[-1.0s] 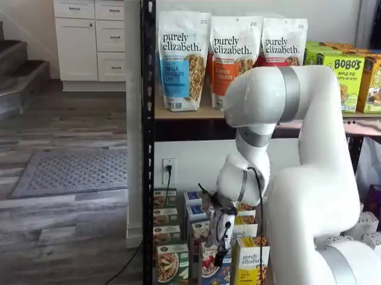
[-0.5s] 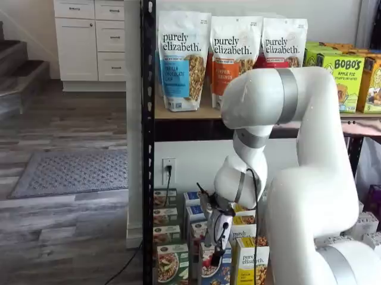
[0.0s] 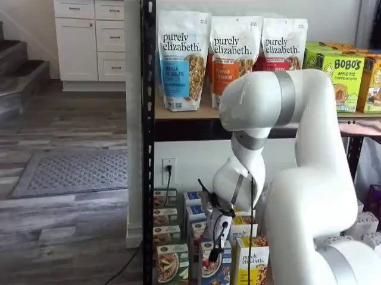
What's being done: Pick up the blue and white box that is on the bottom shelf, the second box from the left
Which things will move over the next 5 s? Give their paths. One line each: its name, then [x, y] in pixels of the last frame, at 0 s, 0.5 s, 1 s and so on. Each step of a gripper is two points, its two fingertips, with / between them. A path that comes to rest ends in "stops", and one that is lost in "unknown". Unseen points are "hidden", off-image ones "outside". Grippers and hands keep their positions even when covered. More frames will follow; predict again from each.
robot gripper: [211, 261]/[214, 256] [211, 259]/[214, 254] [211, 259]/[214, 254] [212, 260]/[215, 255] [215, 263]/[217, 258] [216, 266]/[218, 260] stops

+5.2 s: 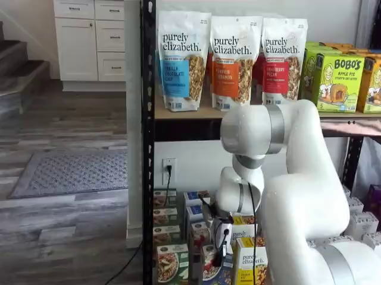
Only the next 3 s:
blue and white box: [216, 268] [216, 270] [217, 272] [218, 277] [222, 282] [228, 280] [232, 277]
robot gripper: [216, 267]/[218, 261] [215, 268]/[217, 262] [216, 271]/[218, 266] [218, 277]/[220, 271] [223, 282]/[225, 276] [228, 281]/[230, 275] [231, 278]/[233, 273]

